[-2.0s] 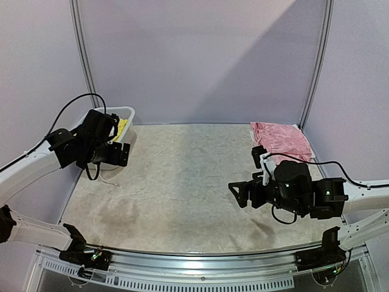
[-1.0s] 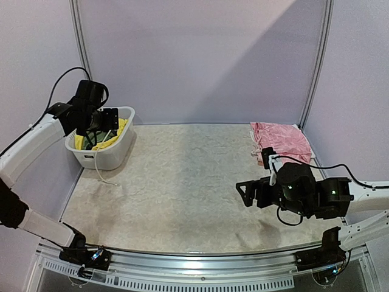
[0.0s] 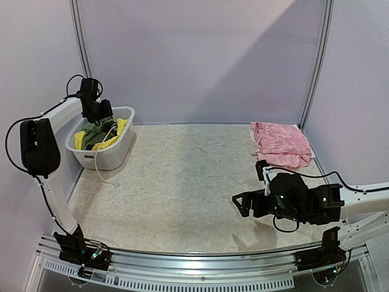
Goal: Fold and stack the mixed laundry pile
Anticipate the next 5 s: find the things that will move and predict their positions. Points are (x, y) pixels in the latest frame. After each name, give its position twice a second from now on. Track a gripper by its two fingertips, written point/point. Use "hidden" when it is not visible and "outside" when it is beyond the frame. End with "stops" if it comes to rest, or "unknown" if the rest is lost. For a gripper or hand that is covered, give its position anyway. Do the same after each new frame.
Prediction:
green tank top: (99, 136) (99, 136) (99, 134) (97, 126) (105, 116) (129, 109) (186, 157) (207, 214) (203, 218) (201, 221) (201, 221)
robot's left gripper: (99, 117)/(110, 113) (103, 123)/(111, 119) (110, 117)/(110, 117) (102, 85)/(102, 85) (109, 65)/(109, 65) (132, 41)/(132, 41) (182, 26)/(182, 26) (233, 149)/(233, 149) (238, 157)/(238, 157) (269, 192)/(279, 193) (219, 169)/(240, 176)
robot's right gripper: (233, 198)/(256, 194) (231, 200)/(255, 195) (229, 199)/(253, 194) (229, 198)/(252, 193) (234, 189)/(258, 185) (251, 178)/(274, 176) (275, 168)/(295, 167) (280, 183)/(298, 179) (257, 191)/(278, 185) (277, 181)/(296, 181) (262, 188)/(284, 188)

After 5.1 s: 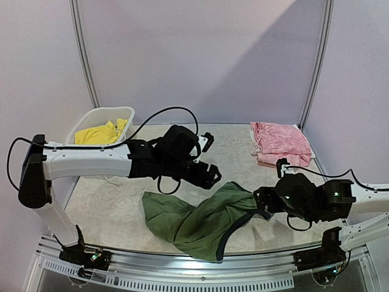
green tank top: (201, 221) (201, 221) (199, 221) (195, 220) (193, 217) (197, 208) (204, 199) (201, 202) (203, 201) stops
robot's left gripper: (201, 170)/(220, 177) (170, 195)/(183, 203) (177, 204)/(177, 204) (167, 199)/(167, 199) (165, 202)/(165, 202) (151, 179)/(151, 179) (118, 201)/(125, 201) (111, 198)/(128, 197) (105, 214)/(117, 213) (109, 214)/(118, 211) (117, 213)/(124, 211)
robot's right gripper: (254, 193)/(278, 192) (254, 205)/(276, 207) (262, 206)/(281, 210) (263, 207)/(277, 212) (262, 203)/(265, 205) (275, 163)/(276, 164) (300, 182)/(301, 182) (293, 188)/(294, 188) (291, 167)/(292, 167) (289, 164)/(289, 164) (288, 164)/(289, 164)

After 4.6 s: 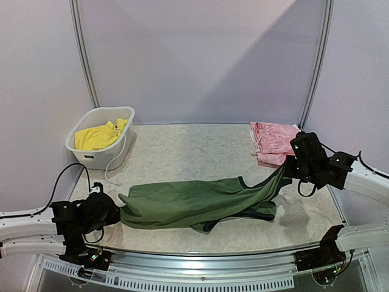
green tank top: (204, 201) (205, 201) (212, 196) (219, 193) (218, 192) (215, 189) (215, 189) (215, 189) (215, 189) (210, 186) (203, 184)
robot's left gripper: (111, 213)/(119, 210) (119, 212)/(124, 211) (119, 173)/(119, 173) (108, 165)/(108, 165) (117, 164)/(117, 164) (122, 172)/(122, 172) (124, 179)/(131, 178) (113, 176)/(127, 172) (105, 186)/(118, 184) (104, 192)/(114, 190) (115, 199)/(123, 198)
robot's right gripper: (288, 164)/(289, 164) (288, 164)/(289, 164) (289, 150)/(290, 150) (294, 144)/(295, 144) (281, 133)/(282, 133) (253, 141)/(272, 144) (228, 186)/(246, 182) (199, 224)/(218, 216) (210, 223)/(213, 221) (202, 191)/(203, 191) (228, 140)/(230, 140)

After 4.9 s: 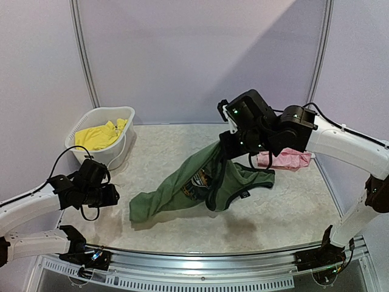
green tank top: (202, 184) (207, 184) (211, 184) (212, 184) (207, 187) (203, 187) (205, 186) stops
robot's left gripper: (111, 199)/(119, 197) (134, 206)/(142, 208) (151, 221)/(160, 227) (151, 221)/(161, 229) (159, 210)/(159, 210) (132, 181)/(132, 181) (125, 188)/(136, 187) (132, 191)/(141, 194) (142, 199)/(150, 201) (150, 199)/(150, 199) (155, 191)/(155, 191)
robot's right gripper: (222, 145)/(223, 144) (226, 141)/(227, 140) (231, 149)/(232, 149) (232, 151)/(233, 151) (239, 159)/(240, 158) (248, 165)/(249, 165) (245, 162)/(246, 161) (242, 162)/(243, 162) (242, 166)/(243, 166) (242, 166)/(243, 166) (252, 170)/(253, 170)

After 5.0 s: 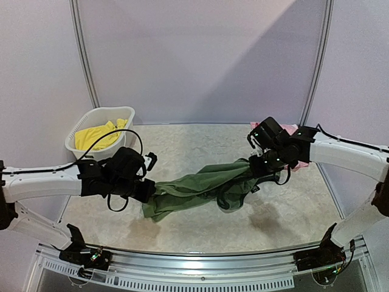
green tank top: (208, 188) (219, 193) (230, 199) (220, 180) (201, 156) (206, 155) (212, 155) (197, 194) (191, 218) stops
robot's left gripper: (155, 191)/(155, 191) (160, 191)/(160, 191) (151, 166)/(151, 166) (123, 114)/(123, 114) (94, 83)/(94, 83) (86, 104)/(86, 104) (78, 101)/(78, 101) (120, 111)/(120, 111) (127, 152)/(140, 155) (135, 177)/(146, 181) (136, 188)/(146, 191)
robot's right gripper: (254, 170)/(255, 170) (273, 168)/(274, 168) (311, 145)/(311, 145) (341, 119)/(340, 118) (321, 100)/(321, 100) (290, 117)/(291, 117) (320, 111)/(320, 110) (255, 123)/(256, 122) (234, 150)/(253, 148) (232, 175)/(247, 172) (208, 167)/(221, 164)

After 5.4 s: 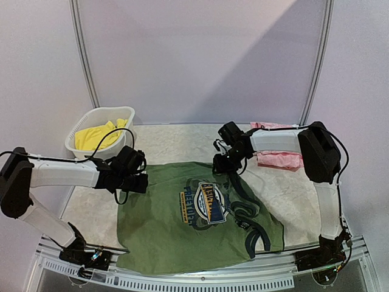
green tank top: (191, 218) (193, 215) (194, 209) stops
robot's left gripper: (138, 183)/(147, 184) (146, 181)/(154, 182) (153, 172)/(162, 173) (186, 156)/(202, 158) (192, 160)/(210, 163) (189, 156)/(207, 161) (175, 133)/(196, 137) (150, 146)/(171, 149) (133, 151)/(155, 154) (130, 155)/(151, 158) (130, 156)/(151, 159)
robot's right gripper: (214, 172)/(222, 171) (219, 165)/(226, 166) (223, 160)/(230, 161) (225, 161)/(235, 163) (238, 165)/(250, 166) (246, 163)/(260, 164) (247, 194)/(262, 191) (251, 202)/(265, 202) (248, 198)/(260, 202) (248, 198)/(259, 204) (254, 197)/(262, 202)

